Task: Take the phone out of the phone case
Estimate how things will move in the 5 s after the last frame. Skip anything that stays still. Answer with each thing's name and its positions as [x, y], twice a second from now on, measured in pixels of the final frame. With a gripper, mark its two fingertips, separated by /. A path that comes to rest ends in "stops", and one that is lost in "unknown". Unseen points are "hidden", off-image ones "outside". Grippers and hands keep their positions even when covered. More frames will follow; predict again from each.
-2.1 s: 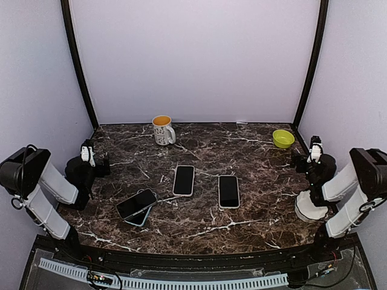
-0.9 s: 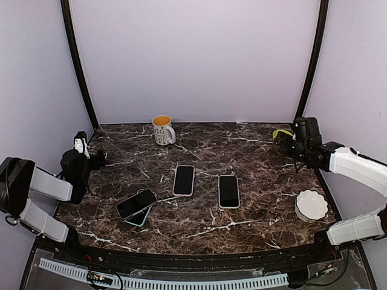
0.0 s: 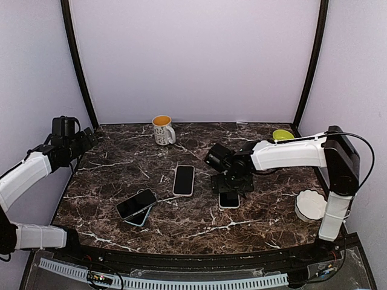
black-screened purple smartphone: [229, 192] [229, 192] [226, 190] [221, 175] [216, 160] [210, 154] [201, 157] [196, 157] [192, 155] [182, 155] [182, 170]
white phone case: [229, 192] [229, 192] [226, 190] [221, 175] [216, 160] [210, 154] [201, 157] [196, 157] [192, 155] [182, 154] [182, 169]
robot's left gripper: [74, 149]/[93, 137] [71, 141]/[92, 133] [87, 122]/[106, 118] [124, 113]/[140, 112] [144, 115]/[156, 117] [165, 128]/[171, 130] [183, 142]/[187, 145] [191, 152]/[191, 152] [186, 149]/[186, 150] [170, 152]/[171, 155] [167, 168]/[166, 171]
robot's right gripper: [218, 189]/[243, 187] [217, 198]/[241, 196] [217, 195]/[236, 194] [221, 193]/[239, 188] [213, 175]/[230, 168] [211, 166]/[228, 155] [203, 177]/[216, 157] [199, 174]/[213, 153] [202, 165]/[225, 142] [207, 162]/[226, 138] [209, 193]/[214, 160]

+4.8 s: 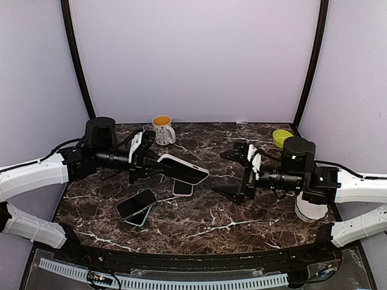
black-screened purple smartphone: [182, 169] [181, 170] [180, 169] [186, 174] [194, 183] [198, 194] [197, 201] [195, 203] [195, 202] [195, 203] [195, 205]
white phone case: [183, 169] [182, 169] [181, 168] [187, 173] [194, 182] [198, 193] [197, 200] [195, 202] [195, 201] [195, 202] [195, 205]
robot's left gripper: [169, 165]/[169, 168] [165, 170]/[164, 174] [164, 165]/[163, 168] [165, 162]/[161, 173] [162, 173]/[155, 196] [166, 184]/[160, 202] [169, 196]/[163, 211] [171, 201]/[167, 212] [172, 201]/[168, 210] [172, 203]/[169, 209] [172, 207]/[169, 212]
robot's right gripper: [212, 187]/[221, 155] [202, 188]/[206, 161] [196, 182]/[198, 169] [196, 177]/[196, 174] [211, 186]/[212, 182] [215, 194]/[215, 190] [215, 203]/[215, 200] [212, 202]/[212, 199] [212, 201]/[211, 198] [212, 203]/[211, 199] [211, 205]/[210, 201]

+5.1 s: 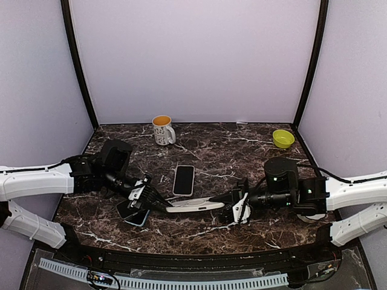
black-screened purple smartphone: [195, 206] [194, 211] [192, 212] [190, 199] [191, 138] [209, 124] [201, 124] [184, 138] [180, 142] [179, 146] [180, 153]
white phone case: [195, 205] [194, 210] [192, 212] [190, 198] [191, 138] [209, 123] [201, 123] [184, 138] [180, 142] [179, 145] [180, 152]
robot's left gripper: [172, 208]/[169, 213] [170, 213]/[168, 218] [168, 219]/[166, 223] [168, 185]/[159, 211] [148, 137]/[151, 171] [151, 106]/[159, 132] [155, 121]/[148, 140] [151, 137]/[142, 152] [149, 143]/[143, 153] [151, 150]/[147, 156] [151, 160]/[147, 165]
robot's right gripper: [211, 205]/[210, 202] [209, 209]/[208, 206] [206, 212]/[204, 209] [203, 203]/[203, 199] [206, 151]/[208, 148] [233, 117]/[236, 116] [216, 130]/[217, 128] [202, 144]/[202, 142] [199, 144]/[199, 143] [198, 149]/[198, 147] [199, 155]/[198, 153]

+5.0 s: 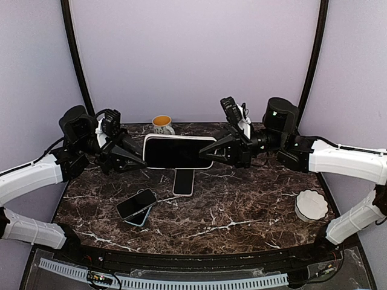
black-screened purple smartphone: [180, 152] [180, 162] [182, 173] [196, 166] [203, 163] [197, 172] [196, 173] [194, 176] [192, 180] [190, 181] [186, 178]
white phone case: [180, 152] [180, 162] [182, 172] [196, 164] [203, 162] [197, 170] [196, 171] [195, 174] [194, 177] [192, 178] [188, 175]
robot's left gripper: [151, 160]/[147, 165] [152, 174]/[147, 179] [152, 184]/[146, 190] [158, 170]/[150, 189] [159, 164]/[157, 178] [166, 168]/[164, 179] [167, 168]/[165, 179] [167, 170]/[165, 182] [168, 171]/[166, 185] [169, 174]/[167, 186] [171, 170]/[169, 183]
robot's right gripper: [199, 155]/[198, 152] [201, 165]/[199, 163] [200, 174]/[198, 172] [214, 164]/[213, 161] [222, 162]/[223, 159] [213, 173]/[213, 170] [212, 174]/[212, 171] [211, 176]/[211, 173] [208, 180]/[207, 176] [206, 181]/[206, 178] [203, 177]/[203, 174]

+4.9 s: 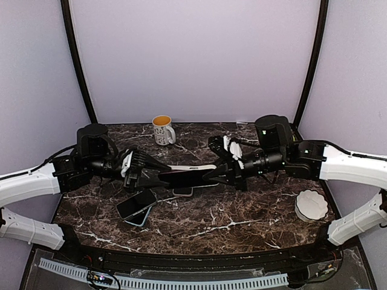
black-screened purple smartphone: [187, 178] [178, 175] [169, 177] [169, 180] [191, 170] [197, 164] [191, 168] [181, 166] [169, 158] [183, 163] [182, 166]
white phone case: [190, 176] [181, 171] [171, 173] [172, 175] [192, 167] [198, 161] [192, 165] [182, 162] [170, 153] [184, 159] [183, 163]
robot's left gripper: [171, 170]/[169, 184] [170, 165]/[170, 175] [168, 173]/[168, 182] [169, 175]/[167, 189] [166, 166]/[166, 184] [165, 167]/[164, 185] [160, 171]/[157, 189] [161, 172]/[156, 193] [155, 162]/[152, 184] [160, 165]/[158, 184] [163, 171]/[161, 187]
robot's right gripper: [203, 177]/[203, 174] [194, 173]/[195, 171] [180, 178]/[180, 175] [181, 180]/[182, 177] [209, 177]/[210, 173] [214, 170]/[214, 166] [212, 172]/[212, 168] [200, 173]/[200, 169] [183, 163]/[183, 159] [203, 167]/[203, 163] [203, 173]/[203, 169]

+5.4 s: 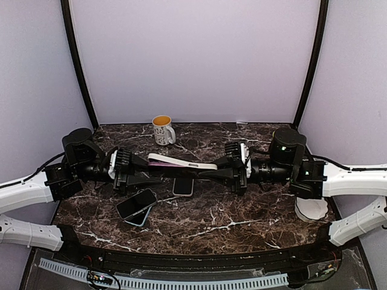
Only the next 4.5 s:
black-screened purple smartphone: [181, 170] [181, 174] [177, 189] [178, 198] [178, 203] stops
white phone case: [183, 166] [183, 170] [180, 185] [180, 195] [180, 200] [180, 200] [180, 201] [179, 201] [178, 198] [178, 197]
robot's left gripper: [163, 171]/[162, 182] [162, 171]/[162, 174] [168, 187]/[168, 190] [168, 199]/[168, 202] stops
robot's right gripper: [199, 173]/[199, 169] [196, 174]/[196, 170] [204, 191]/[207, 168] [200, 181]/[209, 164] [169, 191]/[176, 175] [166, 201]/[173, 185] [163, 200]/[169, 188] [162, 197]/[166, 188] [164, 196]/[168, 188] [165, 197]/[167, 193]

